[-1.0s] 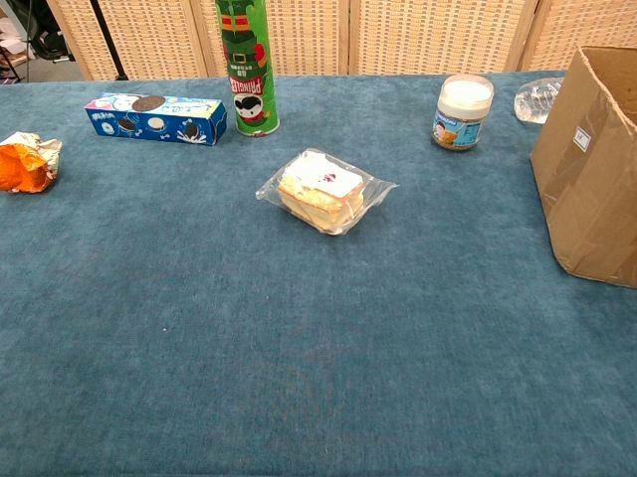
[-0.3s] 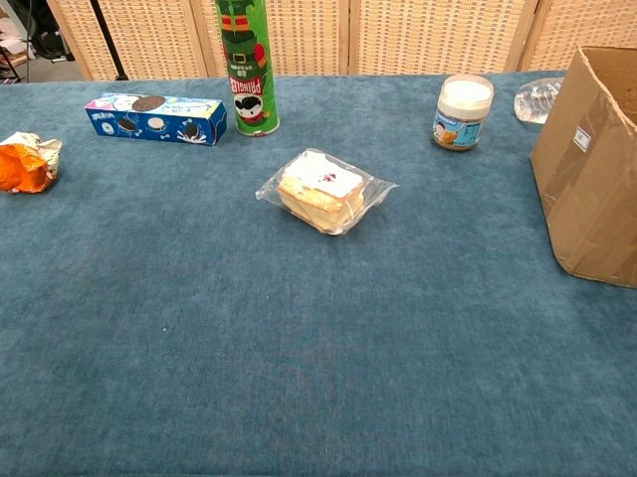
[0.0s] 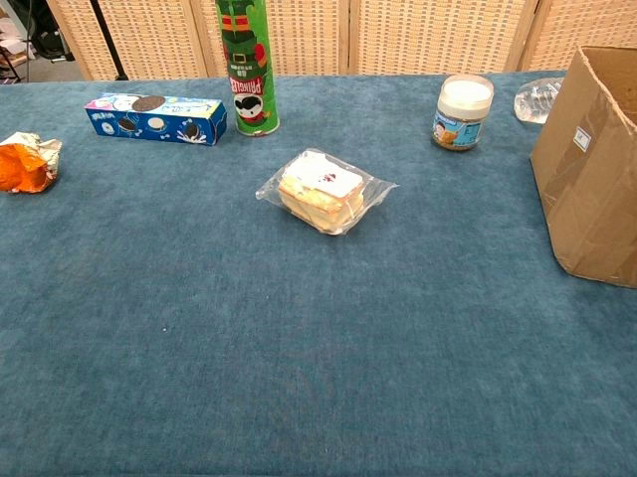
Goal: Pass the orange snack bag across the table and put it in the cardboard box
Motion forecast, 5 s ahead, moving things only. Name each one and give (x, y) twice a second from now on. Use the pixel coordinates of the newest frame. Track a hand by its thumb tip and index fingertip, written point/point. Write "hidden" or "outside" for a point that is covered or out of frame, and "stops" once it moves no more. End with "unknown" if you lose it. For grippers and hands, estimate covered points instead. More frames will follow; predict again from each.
orange and white snack bag: (26, 163) (26, 163) (22, 145) (143, 175) (264, 251) (304, 292) (312, 300) stops
left robot hand: outside (17, 191)/(63, 114) (8, 159)/(47, 120) (115, 190)/(188, 152) (234, 246)/(338, 201) (273, 248)/(428, 167) (56, 213)/(119, 127) outside outside outside outside
right robot hand: outside outside outside outside outside outside outside outside outside (471, 300)/(327, 197) (394, 330)/(271, 250)

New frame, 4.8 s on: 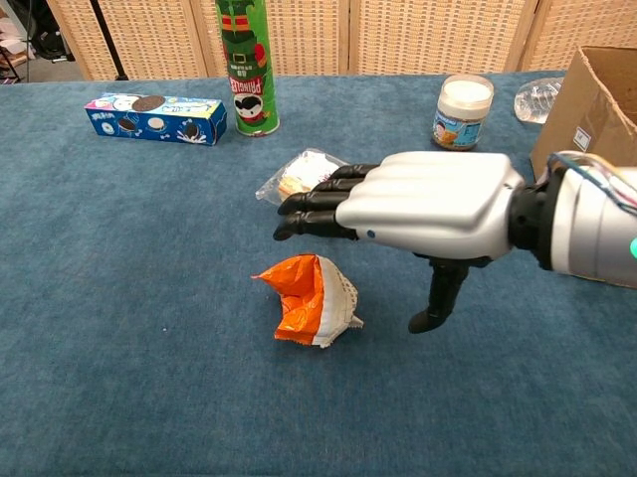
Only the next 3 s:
orange and white snack bag: (312, 300) (312, 300) (308, 272) (487, 139) (634, 48) (626, 77) hidden
right robot hand: (411, 327)/(276, 236) (369, 334)/(265, 269) (344, 285)/(269, 230) outside outside outside outside

